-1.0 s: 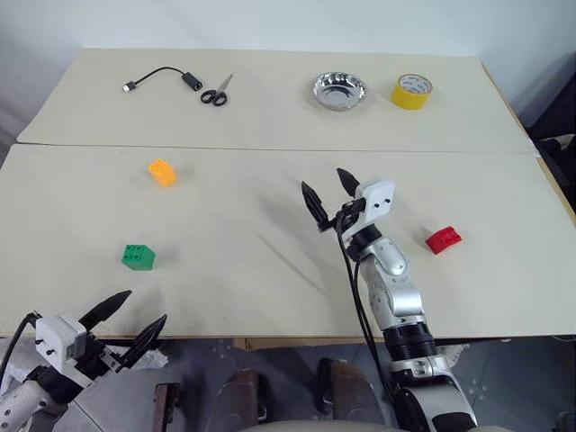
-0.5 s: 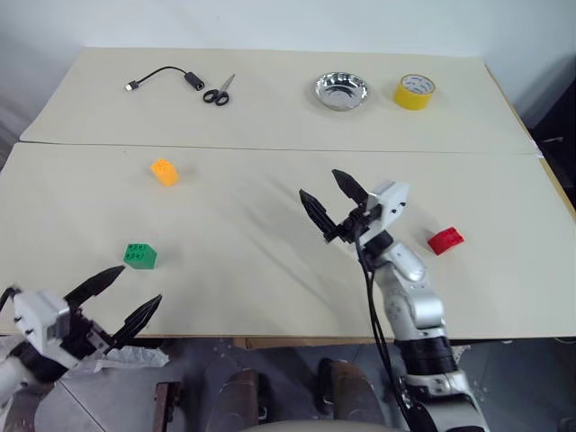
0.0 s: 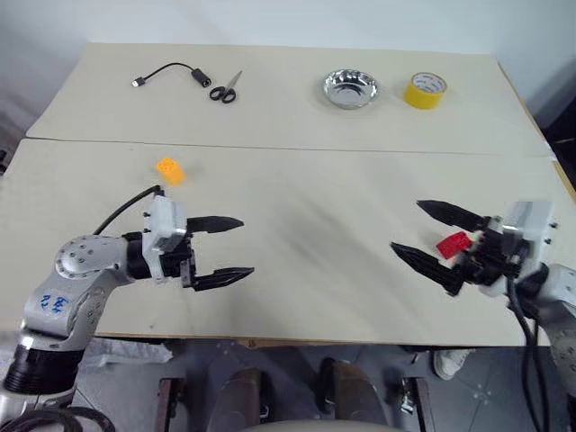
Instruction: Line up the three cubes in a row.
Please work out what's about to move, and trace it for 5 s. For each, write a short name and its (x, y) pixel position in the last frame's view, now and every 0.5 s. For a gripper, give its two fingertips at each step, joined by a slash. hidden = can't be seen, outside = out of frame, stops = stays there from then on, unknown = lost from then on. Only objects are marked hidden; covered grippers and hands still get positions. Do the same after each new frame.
red cube: (454, 245) (454, 243) (462, 246) (459, 246) (427, 245) (340, 259) (333, 260) stops
green cube: hidden (149, 255) hidden hidden hidden hidden (148, 253) (151, 251) (151, 251) (151, 251) (196, 245)
orange cube: (170, 170) (174, 170) (181, 168) stops
left gripper: (244, 223)/(255, 269) (272, 221)/(275, 265) (275, 225)/(278, 272) (275, 229)/(279, 276) (263, 231)/(268, 278) (219, 238)/(232, 280) (181, 225)/(204, 263) (58, 303)/(101, 315) (81, 286)/(124, 292) (142, 241)/(178, 246) (191, 242)/(206, 253)
right gripper: (390, 243)/(417, 202) (511, 285)/(556, 262) (456, 256)/(494, 236) (437, 249)/(469, 232) (418, 254)/(432, 238) (339, 272)/(341, 244) (333, 272)/(331, 230) (356, 288)/(357, 236) (356, 294)/(358, 237) (350, 299)/(351, 241) (363, 294)/(369, 240)

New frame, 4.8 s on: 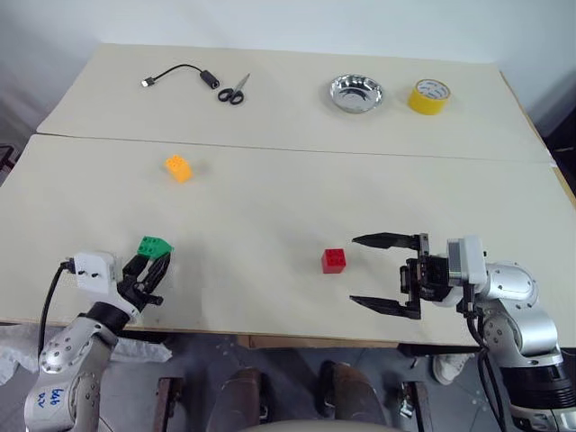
green cube: (155, 249) (257, 239) (265, 257) stops
orange cube: (179, 168) (177, 169) (179, 168) (169, 171) (169, 171) (172, 169) (169, 169) (176, 170) (192, 208) (209, 244) (212, 253)
left gripper: (147, 249)/(169, 252) (256, 232)/(261, 254) (265, 249)/(266, 269) (189, 227)/(209, 258) (170, 203)/(196, 231) (165, 179)/(192, 201) (159, 164)/(189, 179) (170, 164)/(188, 173) (191, 199)/(197, 213) (211, 232)/(212, 253) (202, 229)/(204, 262)
right gripper: (349, 296)/(352, 239) (384, 292)/(394, 241) (382, 294)/(398, 243) (343, 275)/(357, 221) (334, 269)/(347, 215) (332, 267)/(346, 213) (331, 266)/(347, 211) (331, 266)/(348, 213) (341, 279)/(355, 225) (356, 302)/(361, 246) (363, 304)/(366, 249)

